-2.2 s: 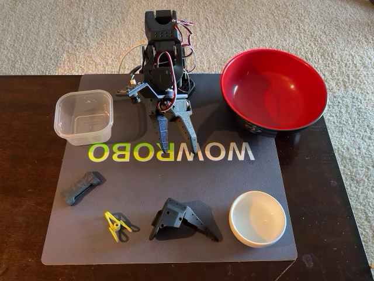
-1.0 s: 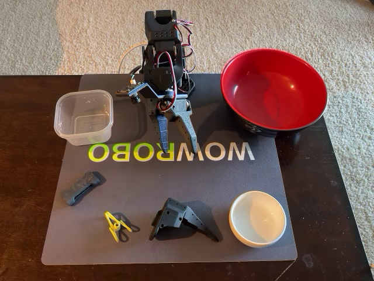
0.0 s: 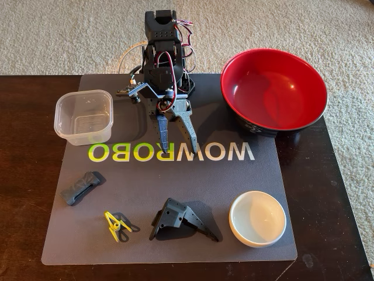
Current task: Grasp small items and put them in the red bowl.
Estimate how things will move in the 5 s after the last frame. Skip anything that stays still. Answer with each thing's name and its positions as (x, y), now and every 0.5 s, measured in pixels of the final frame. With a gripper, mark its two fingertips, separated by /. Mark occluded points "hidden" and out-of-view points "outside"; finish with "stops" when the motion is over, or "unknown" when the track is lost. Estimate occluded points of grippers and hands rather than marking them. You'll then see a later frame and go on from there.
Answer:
clear plastic container: (84, 118) (84, 118) (84, 118) (84, 118) (84, 118) (84, 118) (79, 117) (74, 117) (95, 122) (156, 135) (203, 129)
black robot gripper: (165, 153)/(195, 153) (165, 153)/(195, 153) (166, 153)/(197, 153) (113, 125)/(128, 135) (75, 81)/(85, 105) (90, 106)/(111, 128) (93, 110)/(110, 126) (91, 110)/(103, 118) (116, 114)/(124, 117) (179, 124)/(189, 127) (221, 116)/(239, 113)

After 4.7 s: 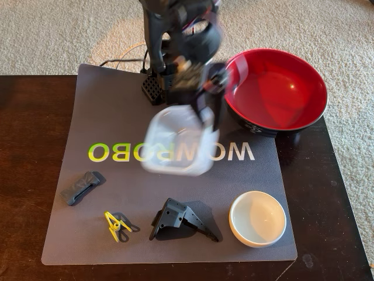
clear plastic container: (180, 140) (218, 121) (256, 101) (271, 94) stops
small white bowl: (258, 219) (258, 219) (258, 219) (258, 219) (258, 219) (258, 219) (255, 215) (242, 195) (276, 101) (274, 77) (270, 92)
black robot gripper: (205, 128)/(215, 131) (232, 108)/(255, 101) (260, 88)/(296, 70) (213, 151)/(257, 159) (224, 190)/(263, 200) (231, 205)/(259, 212) (230, 200)/(238, 204) (214, 181)/(222, 184) (246, 108)/(254, 99) (249, 88)/(258, 78) (247, 96)/(278, 84)

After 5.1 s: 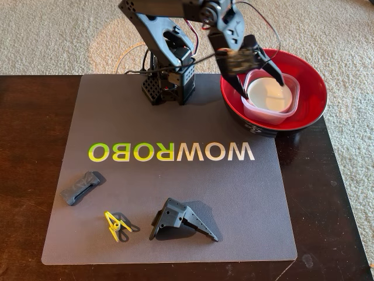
black plastic gripper part: (181, 220) (181, 220) (181, 220) (181, 220) (178, 217) (171, 198) (193, 145) (249, 89) (277, 82) (279, 93) (279, 93)
black robot gripper: (247, 98)/(283, 85) (159, 147)/(196, 154) (118, 185)/(156, 203) (131, 202)/(172, 219) (147, 204)/(185, 220) (157, 195)/(172, 204) (184, 149)/(205, 149) (235, 102)/(253, 96) (251, 88)/(285, 73) (198, 114)/(249, 108) (66, 172)/(90, 198)

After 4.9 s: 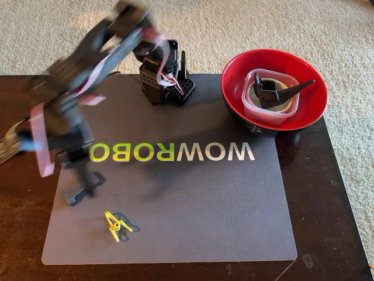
dark gray rectangular piece: (80, 188) (80, 188) (78, 182) (97, 169) (163, 140) (229, 110) (229, 124) (171, 118) stops
black robot gripper: (65, 170)/(92, 197) (67, 181)/(81, 202) (68, 177)/(79, 192) (91, 165)/(102, 177) (159, 139)/(176, 143) (226, 113)/(250, 109) (234, 112)/(279, 102) (251, 96)/(307, 70) (196, 114)/(238, 112) (161, 143)/(191, 158) (139, 179)/(158, 207)

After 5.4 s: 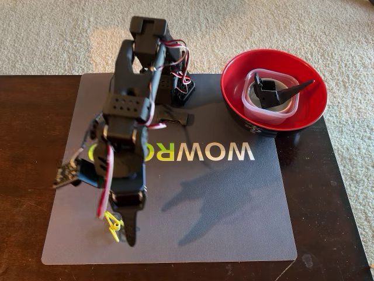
yellow clip: (117, 226) (117, 226) (117, 226) (119, 225) (121, 225) (165, 195) (219, 157) (276, 84) (266, 102) (271, 105) (271, 105)
black robot gripper: (121, 208)/(131, 246) (108, 208)/(110, 241) (100, 209)/(96, 238) (113, 213)/(113, 238) (126, 218)/(130, 239) (168, 188)/(177, 203) (216, 150)/(232, 159) (265, 85)/(281, 78) (251, 85)/(282, 69) (247, 91)/(299, 72) (235, 110)/(284, 99)

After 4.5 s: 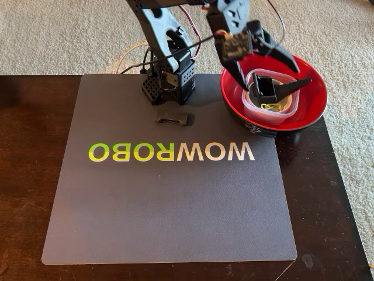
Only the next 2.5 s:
dark gray rectangular piece: (171, 118) hidden hidden hidden hidden (163, 200)
black robot gripper: (247, 91)/(299, 72) (235, 110)/(284, 99) (222, 130)/(270, 126) (207, 149)/(250, 153) (183, 168)/(208, 179) (159, 187)/(166, 205)

